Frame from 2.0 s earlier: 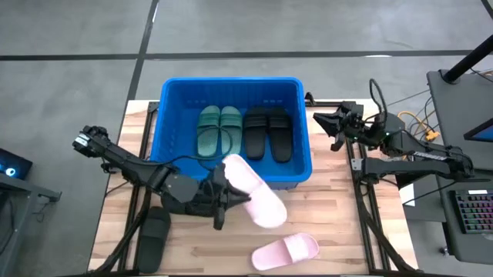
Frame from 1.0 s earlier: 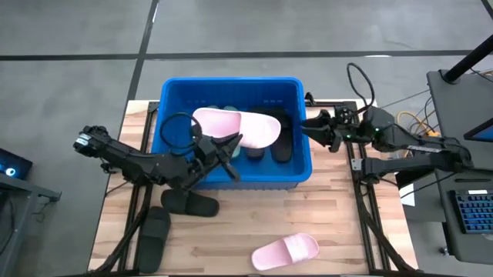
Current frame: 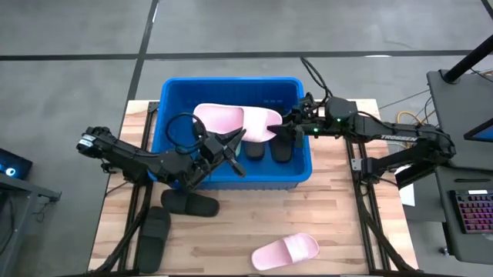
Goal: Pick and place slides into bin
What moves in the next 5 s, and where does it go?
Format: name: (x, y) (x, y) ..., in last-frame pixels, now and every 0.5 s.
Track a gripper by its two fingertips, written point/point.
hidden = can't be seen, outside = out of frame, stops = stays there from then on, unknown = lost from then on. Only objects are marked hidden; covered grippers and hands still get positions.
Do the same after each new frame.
pink slide: (239, 122) (240, 119) (245, 123) (253, 123) (253, 132) (253, 140) (253, 144) (253, 144) (254, 144) (255, 142) (255, 138)
robot's left gripper: (243, 126)/(243, 126) (245, 128)/(245, 128) (236, 125)/(242, 132) (214, 126)/(224, 140) (225, 133)/(233, 144) (233, 135)/(242, 146) (248, 127)/(252, 142) (257, 138)/(255, 149) (266, 139)/(261, 146) (270, 139)/(266, 144) (268, 136)/(268, 136)
robot's right gripper: (267, 127)/(268, 122) (269, 123)/(269, 122) (273, 122)/(274, 121) (282, 120)/(282, 120) (278, 128)/(277, 128) (275, 130)/(275, 130) (278, 132)/(277, 132) stops

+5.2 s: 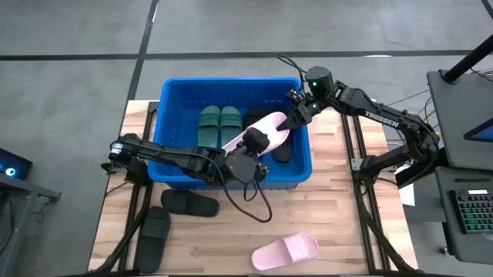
pink slide: (256, 137) (250, 125) (213, 99) (215, 99) (211, 117) (204, 119) (191, 123) (184, 126) stops
robot's left gripper: (265, 131)/(265, 131) (256, 117)/(256, 118) (202, 81)/(202, 81) (215, 82)/(215, 82) (206, 101)/(206, 101) (197, 103)/(197, 103) (184, 105)/(184, 105) (183, 112)/(183, 112) (182, 111)/(182, 111) (184, 118)/(184, 118) (181, 121)/(181, 121)
robot's right gripper: (277, 130)/(276, 130) (275, 107)/(274, 106) (303, 82)/(299, 79) (320, 88)/(318, 83) (310, 83)/(309, 79) (292, 78)/(294, 75) (284, 79)/(287, 77) stops

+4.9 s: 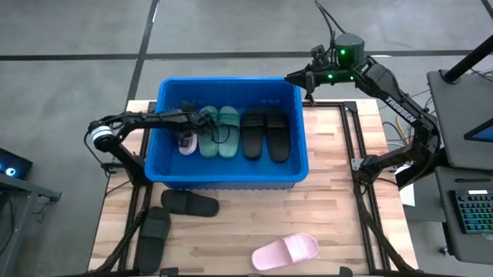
pink slide: (186, 129) (184, 126) (181, 127) (178, 128) (176, 129) stops
blue plastic bin: (228, 132) (225, 132) (222, 132) stops
robot's left gripper: (183, 121)/(183, 121) (177, 109)/(177, 109) (173, 114)/(173, 114) (176, 117)/(176, 117) (176, 111)/(173, 121) (189, 118)/(191, 130) (186, 122)/(186, 122) (182, 120)/(182, 120) (182, 118)/(182, 118) (183, 123)/(183, 123) (183, 126)/(183, 126)

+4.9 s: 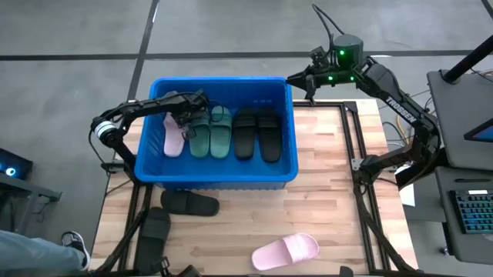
robot's left gripper: (183, 125)/(183, 125) (178, 118)/(178, 118) (180, 122)/(180, 122) (182, 128)/(182, 128) (185, 121)/(185, 121) (204, 111)/(204, 111) (197, 101)/(197, 101) (209, 103)/(204, 110) (201, 100)/(196, 108) (197, 100)/(192, 108) (199, 92)/(194, 98)
robot's right gripper: (286, 82)/(287, 79) (286, 82)/(287, 79) (286, 81)/(287, 80) (286, 81)/(288, 79) (287, 81)/(288, 79) (287, 81)/(288, 79) (289, 76)/(290, 74) (296, 77)/(297, 75) (310, 134)/(307, 131) (331, 169)/(330, 166) (335, 193)/(334, 188)

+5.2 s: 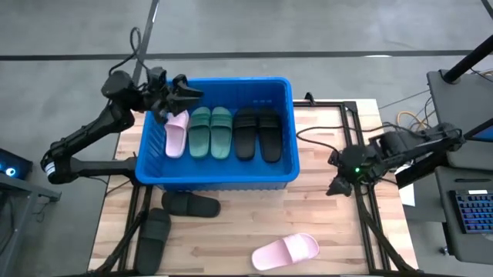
robot's left gripper: (203, 93)/(199, 99) (206, 94)/(205, 95) (208, 96)/(208, 95) (209, 98)/(210, 97) (212, 91)/(210, 93) (211, 85)/(209, 88) (211, 86)/(208, 90) stops
robot's right gripper: (328, 195)/(330, 189) (308, 191)/(309, 187) (307, 194)/(308, 190) (307, 195)/(309, 192) (312, 205)/(315, 204) (306, 217)/(310, 215) (299, 239)/(305, 236) (298, 246)/(304, 244) (294, 252)/(300, 250) (296, 251)/(299, 249) (298, 250)/(298, 249)

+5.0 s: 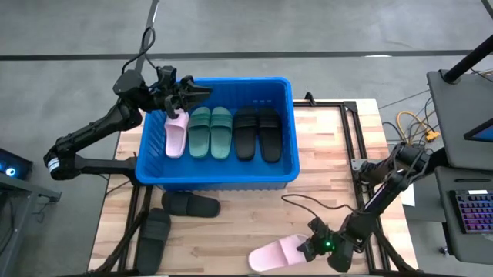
pink slide: (282, 253) (282, 231) (279, 192) (278, 173) (274, 151) (271, 139) (273, 133) (273, 128) (275, 127) (277, 130) (276, 142)
robot's left gripper: (211, 90)/(209, 94) (211, 93)/(208, 97) (206, 94)/(202, 99) (205, 95)/(201, 101) (205, 90)/(204, 101) (216, 82)/(217, 95) (240, 96)/(239, 114) (256, 107)/(255, 120) (265, 115)/(265, 124) (250, 100)/(254, 110) (257, 131)/(257, 139)
robot's right gripper: (298, 250)/(298, 249) (297, 233)/(297, 233) (304, 195)/(304, 195) (302, 174)/(302, 174) (296, 152)/(296, 152) (290, 140)/(290, 140) (292, 135)/(292, 135) (292, 132)/(292, 132) (292, 133)/(292, 133) (299, 130)/(299, 130) (295, 141)/(295, 141)

